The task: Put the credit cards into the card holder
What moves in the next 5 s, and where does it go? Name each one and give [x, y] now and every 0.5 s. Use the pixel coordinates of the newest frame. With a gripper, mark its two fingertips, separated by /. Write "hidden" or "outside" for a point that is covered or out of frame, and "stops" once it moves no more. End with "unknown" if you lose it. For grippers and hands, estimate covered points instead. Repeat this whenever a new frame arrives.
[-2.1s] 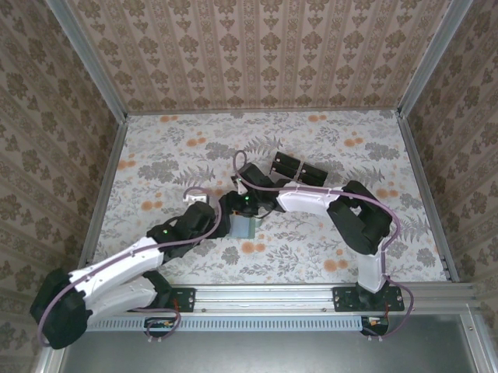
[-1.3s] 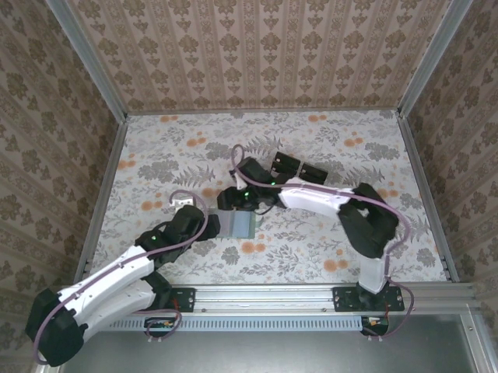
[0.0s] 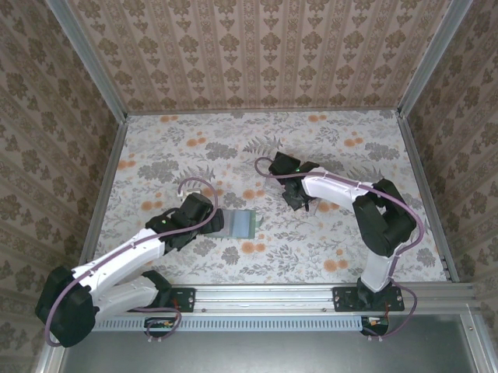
pale pink credit card: hidden hidden hidden [280, 178] [264, 189] [243, 219] [242, 225] [246, 224] [251, 221] stops
robot's left gripper: [188, 219]/[216, 216] [188, 219]/[216, 216] [189, 219]/[216, 216] [189, 219]/[216, 217] [185, 219]/[213, 216] [174, 218]/[202, 212] [176, 220]/[204, 214] [185, 222]/[213, 218] [198, 215]/[226, 215] [200, 217]/[227, 219] [195, 219]/[222, 220]
robot's right gripper: [299, 201]/[309, 195] [303, 199]/[306, 196] [299, 199]/[301, 198] [294, 195]/[295, 195] [263, 193]/[263, 193] [240, 213]/[240, 213] [243, 221]/[243, 221] [256, 218]/[256, 218] stops

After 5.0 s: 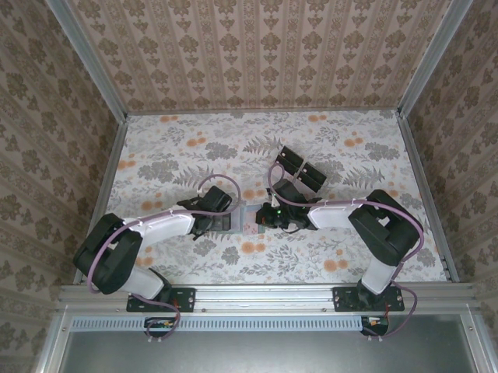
pale pink credit card: [251, 222] [250, 212] [248, 207] [247, 209] [246, 213] [245, 218] [242, 219] [238, 218] [235, 218] stops
robot's left gripper: [195, 219]/[222, 220] [194, 220]/[221, 220] [194, 220]/[221, 220] [194, 220]/[221, 220] [194, 220]/[221, 220] [194, 220]/[221, 220] [194, 220]/[221, 220] [195, 220]/[221, 220] [192, 219]/[219, 218] [183, 218]/[210, 214] [183, 221]/[210, 218]
robot's right gripper: [256, 220]/[257, 220] [253, 210]/[253, 210] [253, 204]/[253, 204] [253, 206]/[254, 206] [251, 212]/[251, 212] [251, 216]/[251, 217] [247, 218]/[248, 218] [242, 217]/[243, 217] [239, 215]/[249, 218] [246, 214]/[247, 214] [245, 219]/[246, 219]

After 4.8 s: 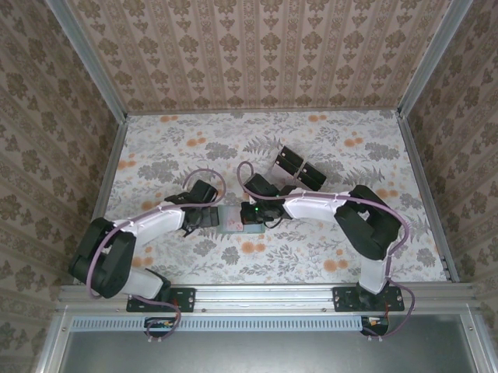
robot's left gripper: [182, 221]/[209, 218] [184, 221]/[211, 218] [186, 221]/[213, 218] [182, 217]/[209, 213] [178, 221]/[205, 217] [180, 221]/[207, 217] [182, 221]/[209, 217] [175, 214]/[203, 210] [178, 215]/[206, 211] [178, 219]/[206, 215] [178, 220]/[206, 216]
robot's right gripper: [244, 218]/[245, 218] [243, 219]/[243, 219] [235, 217]/[236, 217] [234, 213]/[235, 213] [237, 216]/[238, 216] [239, 219]/[239, 218] [236, 219]/[237, 219] [236, 202]/[242, 202] [240, 210]/[243, 210] [238, 219]/[239, 219] [236, 219]/[237, 219]

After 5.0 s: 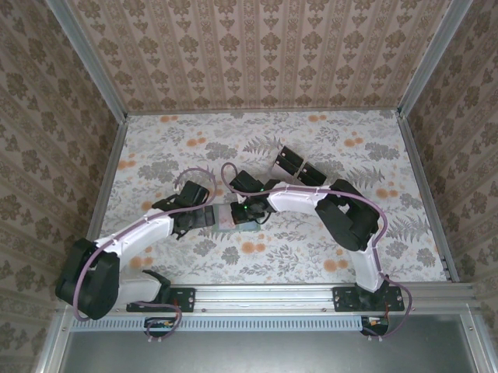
robot's left gripper: [178, 220]/[206, 216] [179, 220]/[207, 216] [184, 220]/[212, 217] [195, 222]/[222, 220] [204, 219]/[231, 220] [210, 219]/[237, 221] stops
robot's right gripper: [236, 219]/[237, 219] [234, 218]/[234, 218] [236, 206]/[241, 205] [245, 210]/[252, 208] [240, 209]/[252, 209] stops

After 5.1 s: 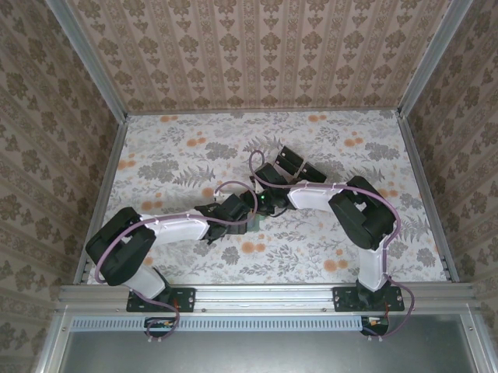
robot's left gripper: [212, 219]/[239, 221] [207, 217]/[234, 218] [190, 217]/[218, 214] [182, 222]/[209, 217] stops
robot's right gripper: [238, 209]/[249, 211] [235, 209]/[246, 211] [224, 206]/[236, 208] [211, 210]/[223, 211] [214, 207]/[226, 208] [270, 181]/[283, 179] [294, 187]/[307, 182] [299, 191]/[307, 187] stops

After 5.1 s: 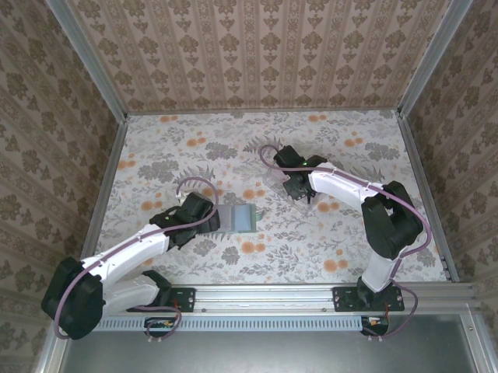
pale pink credit card: [282, 173] [284, 173] [286, 171] [290, 166] [287, 169] [270, 188] [252, 208] [239, 218] [239, 218] [242, 218] [243, 218]
robot's left gripper: [184, 221]/[211, 217] [184, 221]/[211, 217] [185, 219]/[213, 215] [186, 217]/[214, 214] [183, 215]/[211, 212] [180, 214]/[208, 212] [179, 219]/[207, 216] [181, 221]/[209, 217] [183, 222]/[210, 219] [189, 217]/[216, 214] [198, 216]/[225, 215]
robot's right gripper: [299, 190]/[306, 187] [302, 189]/[303, 188] [301, 186]/[301, 185] [301, 176]/[301, 176] [299, 169]/[300, 169] [272, 194]/[273, 194] [247, 209]/[247, 209] [239, 213]/[240, 213] [239, 213]/[239, 213] [246, 214]/[247, 214] [247, 213]/[248, 214]

